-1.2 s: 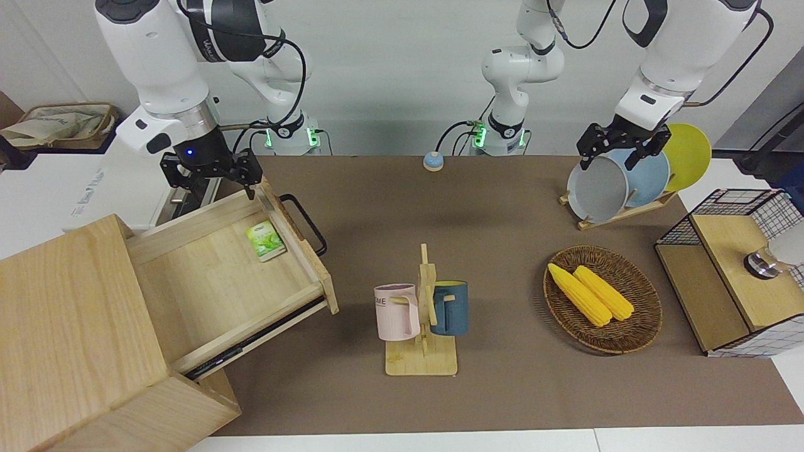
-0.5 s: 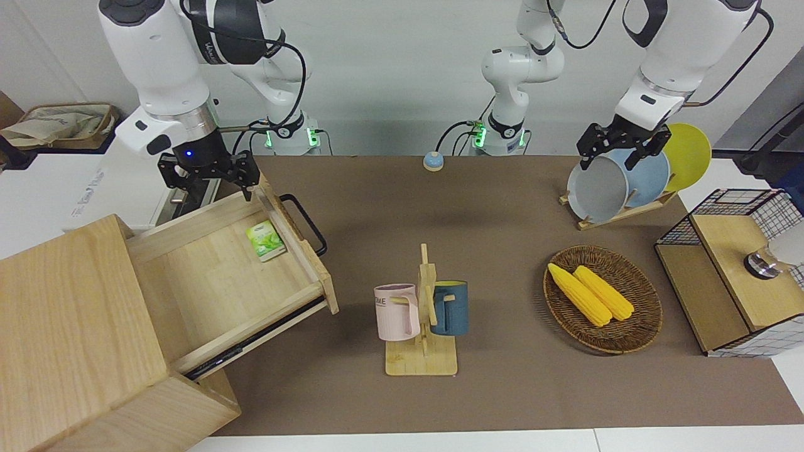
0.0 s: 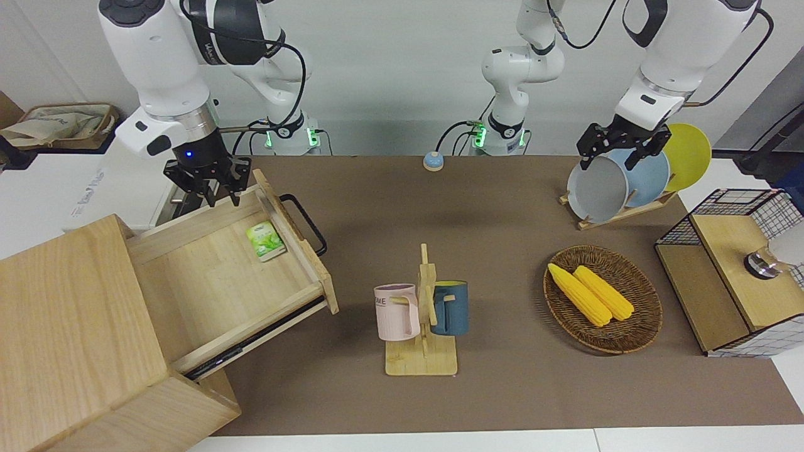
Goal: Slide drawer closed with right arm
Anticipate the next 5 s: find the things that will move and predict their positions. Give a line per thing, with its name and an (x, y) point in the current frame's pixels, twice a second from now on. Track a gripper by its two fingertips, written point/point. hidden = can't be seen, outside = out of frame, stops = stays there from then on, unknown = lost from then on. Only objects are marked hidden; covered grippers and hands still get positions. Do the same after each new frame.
wooden drawer with black handle: (226, 276) (226, 276) (226, 276) (226, 276) (226, 276) (226, 276) (226, 276) (226, 276) (226, 276) (218, 280) (210, 285)
small green packet: (265, 240) (265, 240) (265, 240) (265, 240) (265, 240) (265, 240) (265, 240) (265, 240) (265, 240) (257, 243) (249, 248)
robot's right gripper: (208, 202)/(240, 201) (226, 203)/(226, 203) (233, 202)/(233, 202) (261, 184)/(262, 184) (311, 166)/(311, 166) (331, 171)/(332, 172) (344, 201)/(344, 201) (339, 216)/(339, 216) (328, 228)/(328, 228) (314, 235)/(315, 235) (296, 249)/(297, 249)

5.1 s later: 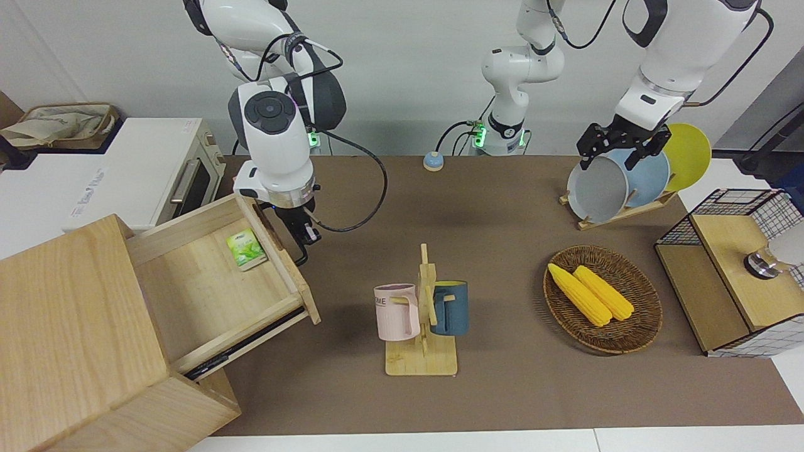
wooden drawer with black handle: (207, 286) (176, 302) (154, 313) (134, 323) (110, 336) (100, 340) stops
small green packet: (246, 249) (213, 264) (191, 275) (171, 285) hidden hidden hidden hidden hidden hidden hidden
robot's right gripper: (293, 253)/(293, 254) (275, 262)/(275, 263) (254, 270)/(254, 270) (225, 274)/(225, 274) (208, 280)/(208, 280) (202, 281)/(202, 281) (203, 281)/(203, 281) (235, 276)/(235, 276) (275, 236)/(275, 236) (288, 205)/(288, 205) (265, 200)/(266, 200)

